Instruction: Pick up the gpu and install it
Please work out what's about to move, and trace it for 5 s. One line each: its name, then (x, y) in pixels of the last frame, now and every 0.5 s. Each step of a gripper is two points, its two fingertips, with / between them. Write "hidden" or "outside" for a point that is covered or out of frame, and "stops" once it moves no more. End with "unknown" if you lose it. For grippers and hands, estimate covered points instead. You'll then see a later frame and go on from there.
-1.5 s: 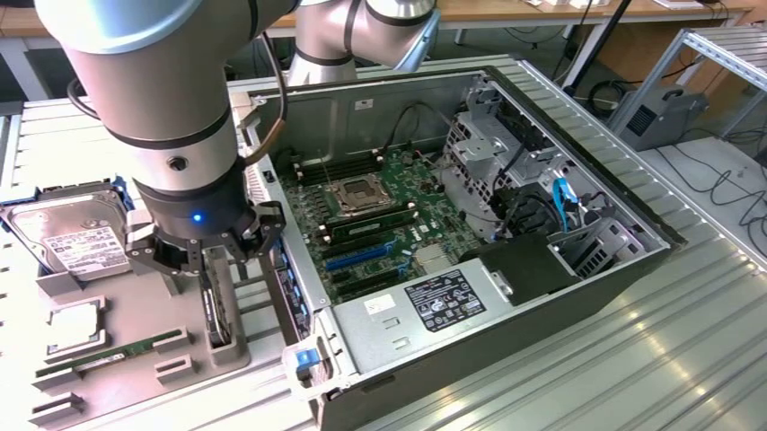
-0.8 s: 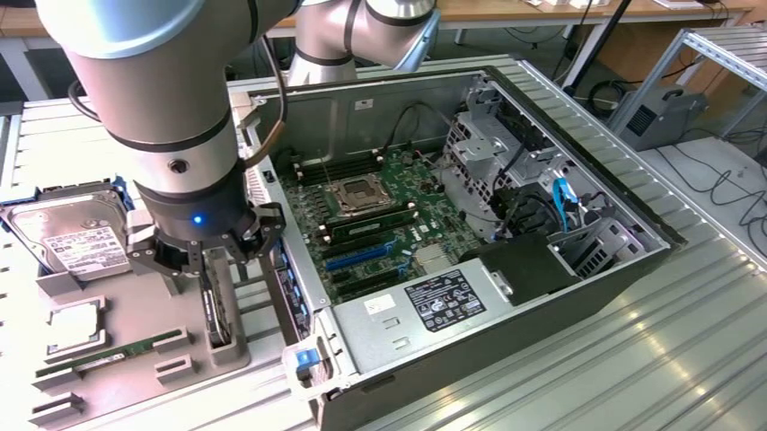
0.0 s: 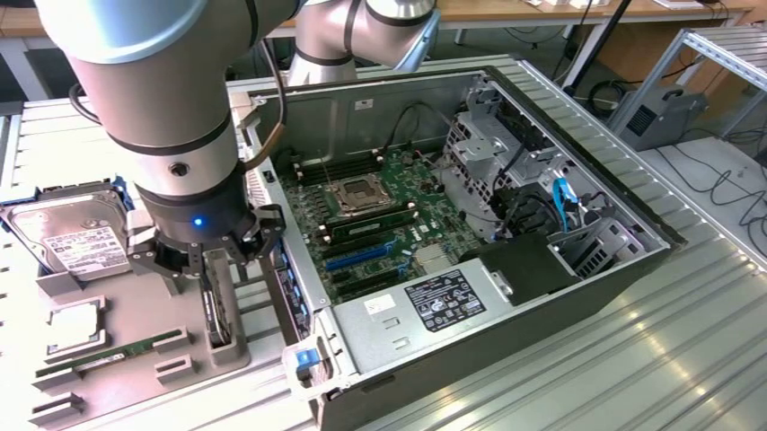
two-finger robot gripper: (206, 291)/(244, 281) (204, 292)/(242, 283) (201, 293)/(239, 284) (200, 292)/(233, 285) (201, 289)/(221, 285) stops

